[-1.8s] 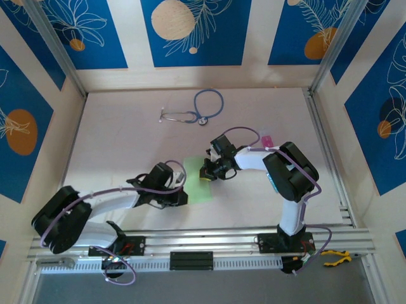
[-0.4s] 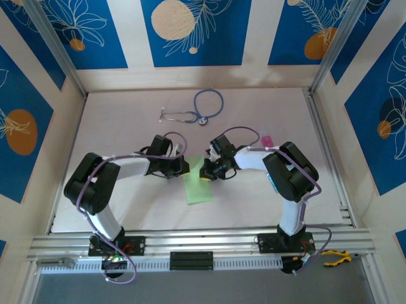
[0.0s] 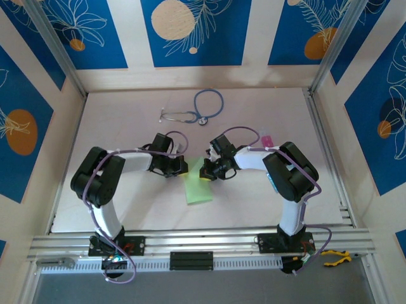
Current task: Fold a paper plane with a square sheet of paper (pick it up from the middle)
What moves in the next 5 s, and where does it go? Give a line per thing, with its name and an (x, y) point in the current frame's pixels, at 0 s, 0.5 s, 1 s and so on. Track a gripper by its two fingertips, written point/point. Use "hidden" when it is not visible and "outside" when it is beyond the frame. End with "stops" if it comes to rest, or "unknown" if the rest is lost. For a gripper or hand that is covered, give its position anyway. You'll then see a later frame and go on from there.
green paper sheet: (197, 180) (197, 180) (197, 181) (197, 181) (197, 181) (198, 182) (200, 184) (201, 186) stops
robot's left gripper: (187, 172)/(188, 172) (188, 164)/(188, 164) (185, 164)/(185, 164) (184, 163)/(184, 162) (182, 159)/(182, 159) (179, 154)/(179, 154) (178, 150)/(179, 149) (189, 167)/(190, 167) (191, 169)/(191, 169) stops
robot's right gripper: (202, 178)/(202, 178) (202, 178)/(202, 178) (202, 178)/(202, 178) (202, 178)/(202, 178) (202, 178)/(202, 178) (202, 178)/(202, 178) (205, 182)/(205, 182) (212, 171)/(217, 173) (215, 185)/(218, 187) (214, 192)/(220, 196) (209, 191)/(214, 196)

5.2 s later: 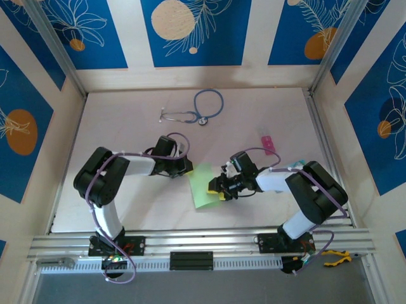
green paper sheet: (204, 186) (204, 184) (203, 180) (204, 179) (206, 179) (206, 178) (206, 178) (206, 178) (206, 177) (206, 181) (208, 181)
robot's left gripper: (193, 170)/(194, 170) (196, 168)/(197, 167) (192, 160)/(200, 158) (189, 169)/(198, 171) (204, 186)/(212, 197) (211, 190)/(218, 205) (209, 187)/(216, 200) (212, 188)/(216, 195) (213, 192)/(214, 192) stops
robot's right gripper: (208, 191)/(213, 195) (208, 186)/(212, 189) (209, 183)/(210, 184) (210, 183)/(212, 184) (212, 184)/(213, 185) (211, 182)/(212, 183) (211, 182)/(212, 183) (211, 182)/(212, 183) (212, 183)/(213, 184) (216, 177)/(221, 181) (227, 181)/(230, 184)

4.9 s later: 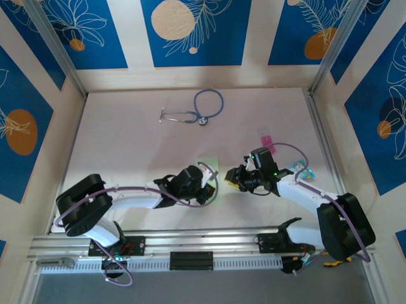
robot's left gripper: (213, 189)/(213, 189) (213, 189)/(213, 189) (212, 188)/(213, 189) (213, 188)/(213, 188) (212, 189)/(213, 189) (212, 190)/(212, 190) (208, 194)/(212, 196) (207, 196)/(211, 198) (209, 192)/(211, 194) stops
robot's right gripper: (226, 179)/(230, 182) (226, 187)/(228, 189) (224, 191)/(224, 191) (219, 192)/(219, 192) (218, 193)/(218, 193) stops

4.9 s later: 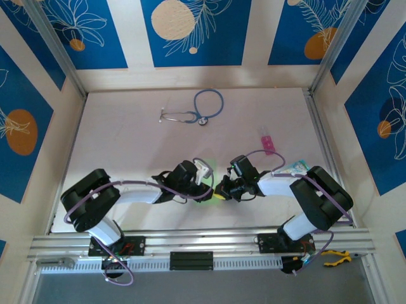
robot's left gripper: (210, 191)/(213, 192) (211, 192)/(213, 193) (210, 194)/(211, 194) (209, 191)/(210, 191) (210, 190)/(210, 191) (214, 184)/(214, 184) (213, 184)/(213, 184) (211, 186)/(211, 186) (209, 183)/(209, 183) (206, 182)/(207, 182) (204, 182)/(204, 182)

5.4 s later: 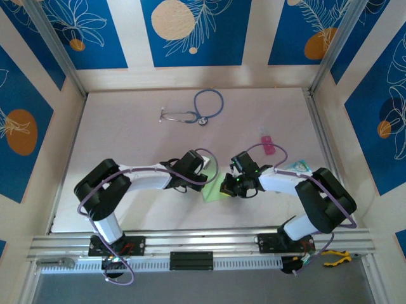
robot's right gripper: (222, 191)/(222, 191) (222, 192)/(222, 192) (222, 192)/(222, 192) (222, 192)/(222, 192) (220, 185)/(220, 185) (212, 183)/(212, 183) (211, 184)/(211, 184) (213, 178)/(213, 178) (218, 179)/(218, 179) (220, 176)/(221, 176) (225, 173)/(225, 173)

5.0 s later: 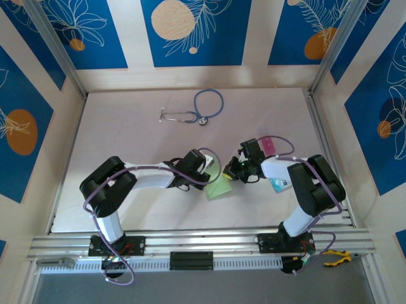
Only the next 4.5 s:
robot's left gripper: (205, 180)/(205, 180) (205, 180)/(205, 180) (205, 180)/(206, 180) (206, 180)/(206, 180) (207, 183)/(208, 183) (207, 182)/(207, 183) (204, 175)/(206, 176) (216, 193)/(216, 193) (215, 196)/(216, 196) (213, 198)/(213, 198)
robot's right gripper: (225, 173)/(225, 173) (219, 172)/(219, 172) (222, 171)/(222, 171) (225, 167)/(225, 167) (218, 179)/(218, 179) (218, 182)/(218, 182) stops

